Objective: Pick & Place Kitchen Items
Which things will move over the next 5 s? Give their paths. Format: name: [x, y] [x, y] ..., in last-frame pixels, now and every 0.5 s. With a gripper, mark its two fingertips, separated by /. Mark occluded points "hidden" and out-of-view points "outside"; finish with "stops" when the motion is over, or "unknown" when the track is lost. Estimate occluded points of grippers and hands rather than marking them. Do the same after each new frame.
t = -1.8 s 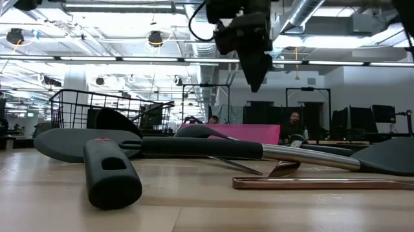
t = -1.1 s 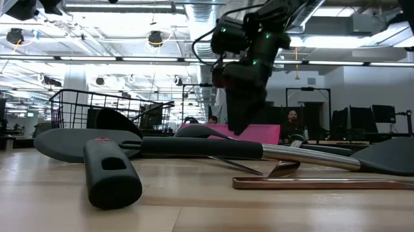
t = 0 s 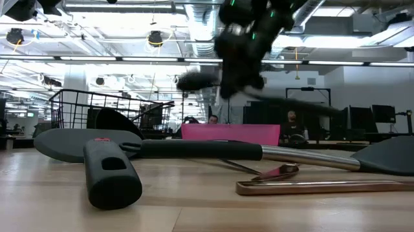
grey spoon with steel neck: [260, 97] [229, 14] [203, 10] [177, 7] [167, 6] stops
robot's right gripper: [220, 92]/[221, 94] outside outside outside outside outside outside outside outside outside outside

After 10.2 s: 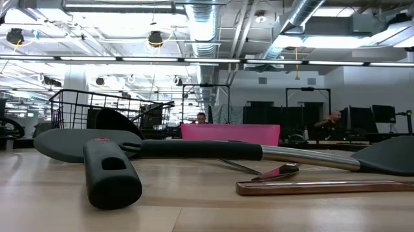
black ladle: [171, 139] [171, 139] [171, 139] [171, 139] [171, 139] [171, 139] [171, 139] [171, 139] [171, 139] [171, 139] [181, 104]
robot's left gripper: outside outside outside outside outside outside [134, 9]/outside [132, 4]/outside stops
robot's right gripper: outside outside outside/[232, 2] [217, 27]/[217, 38] [211, 75]/[214, 85] [207, 76]/[211, 84] [215, 91]/[221, 97] [210, 134]/[215, 133] [206, 135]/[212, 134] [205, 153]/[211, 151] [212, 148]/[215, 148]

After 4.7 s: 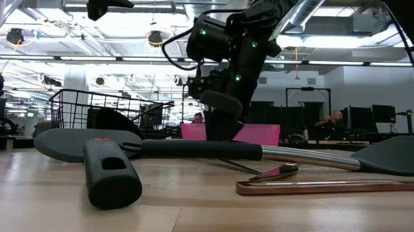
black ladle: [171, 139] [187, 81] [209, 28] [226, 1] hidden hidden hidden hidden hidden [194, 1] [142, 2]
robot's left gripper: [133, 5]/outside [136, 1]/outside outside outside outside outside outside outside outside outside outside
robot's right gripper: [210, 157]/[215, 155] [207, 110]/[210, 111] [208, 17]/[210, 21] outside outside outside outside outside outside outside outside

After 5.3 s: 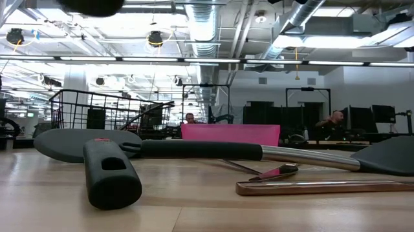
thin metal fork: [228, 162] [228, 162] [228, 162] [228, 162] [228, 162] [228, 162] [228, 162] [228, 162] [234, 161] [234, 137] [234, 113]
small shiny knife: [276, 171] [276, 171] [276, 171] [276, 171] [276, 171] [276, 171] [276, 171] [276, 171] [265, 172] [279, 169] [294, 167]
robot's right gripper: outside/[269, 3] outside/[273, 3] outside/[272, 3] outside/[273, 3] outside/[272, 4] [265, 45]/[266, 55] [196, 102]/[202, 107] [187, 147]/[200, 149] [188, 151]/[198, 153] [194, 151]/[195, 151] [190, 103]/[190, 104]

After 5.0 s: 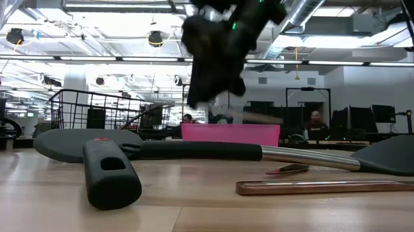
thin metal fork: [234, 113] [238, 75] [233, 105] hidden hidden hidden hidden hidden hidden hidden hidden
grey spatula with steel neck: [285, 155] [285, 155] [285, 155] [285, 155] [285, 155] [285, 155] [285, 155] [285, 155] [285, 155] [283, 155] [279, 142]
robot's right gripper: [190, 103]/[190, 104] [207, 55]/[208, 56] [216, 107]/[216, 107] [218, 131]/[219, 131] [219, 134]/[222, 134] [229, 57]/[233, 63] [273, 14]/[267, 31] [213, 85]/[204, 96] [225, 165]/[213, 160] [219, 182]/[218, 180] [203, 109]/[203, 111]

